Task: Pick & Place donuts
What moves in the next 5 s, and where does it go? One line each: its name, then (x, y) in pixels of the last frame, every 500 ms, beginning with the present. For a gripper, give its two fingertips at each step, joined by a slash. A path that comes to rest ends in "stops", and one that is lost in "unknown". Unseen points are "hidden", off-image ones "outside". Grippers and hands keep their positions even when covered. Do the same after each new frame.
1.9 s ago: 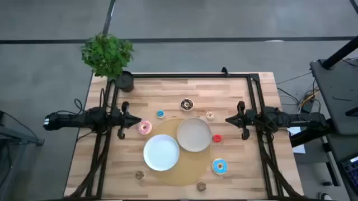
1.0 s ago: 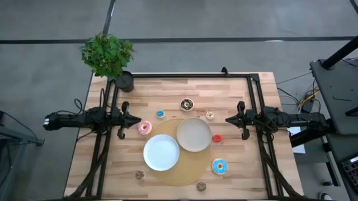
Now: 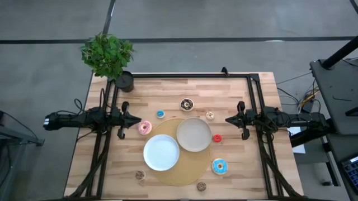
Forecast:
robot's right gripper: (225, 120)/(225, 120) (225, 120)/(225, 120) (225, 120)/(225, 120) (225, 120)/(225, 120) (225, 120)/(225, 120) (226, 119)/(226, 119) (234, 111)/(234, 111) (261, 90)/(261, 90) (278, 79)/(278, 79) (260, 75)/(260, 75) (241, 85)/(241, 85)

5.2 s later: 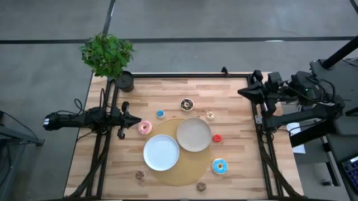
robot's right gripper: (238, 93)/(238, 93) (232, 112)/(232, 112) (233, 126)/(233, 126) (232, 143)/(232, 143) (229, 151)/(229, 151) (227, 152)/(227, 152) (225, 148)/(225, 148) (222, 150)/(222, 150) (229, 157)/(229, 157) (229, 159)/(229, 159) (224, 162)/(224, 162)

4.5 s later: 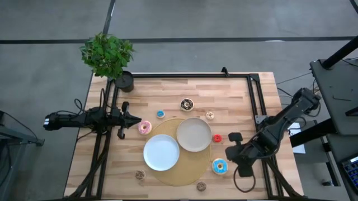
robot's right gripper: (229, 159)/(229, 159) (224, 162)/(224, 162) (223, 163)/(224, 161) (222, 164)/(224, 155) (222, 165)/(225, 153) (221, 166)/(225, 154) (219, 167)/(223, 156) (220, 169)/(223, 157) (220, 168)/(223, 158) stops

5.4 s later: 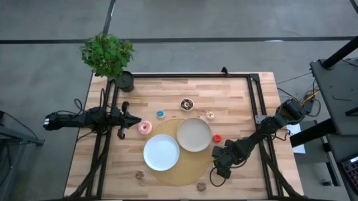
large blue frosted donut: hidden hidden hidden (220, 165) (210, 154) (201, 144) (197, 130) (196, 123) (197, 123) stops
robot's right gripper: (221, 165)/(222, 159) (221, 165)/(222, 160) (221, 164)/(222, 161) (220, 162)/(221, 160) (210, 156)/(211, 153) (201, 142)/(201, 140) (197, 127)/(198, 125) (196, 121)/(196, 119) (197, 121)/(198, 119) stops

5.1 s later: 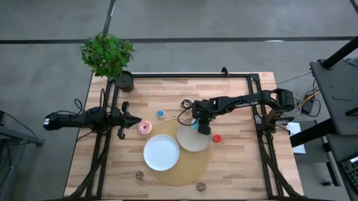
large blue frosted donut: (199, 125) (199, 125) (199, 125) (199, 125) (199, 126) (199, 126) (199, 126) (198, 127) (198, 131) (199, 137) (199, 141)
robot's right gripper: (199, 122)/(199, 120) (199, 122)/(199, 120) (198, 123)/(199, 119) (198, 123)/(199, 119) (198, 123)/(198, 118) (198, 124)/(198, 118) (198, 125)/(198, 119) (198, 126)/(198, 120) (199, 130)/(198, 124) (200, 137)/(199, 130) (201, 140)/(200, 134)

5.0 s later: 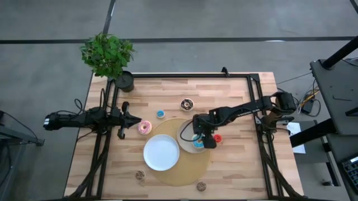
robot's right gripper: (201, 140)/(200, 134) (201, 140)/(199, 134) (201, 140)/(199, 134) (201, 141)/(199, 133) (198, 138)/(197, 128) (193, 120)/(192, 111) (192, 112)/(190, 103) (191, 109)/(190, 101) (192, 109)/(192, 101) (202, 114)/(202, 106) (214, 118)/(214, 110)

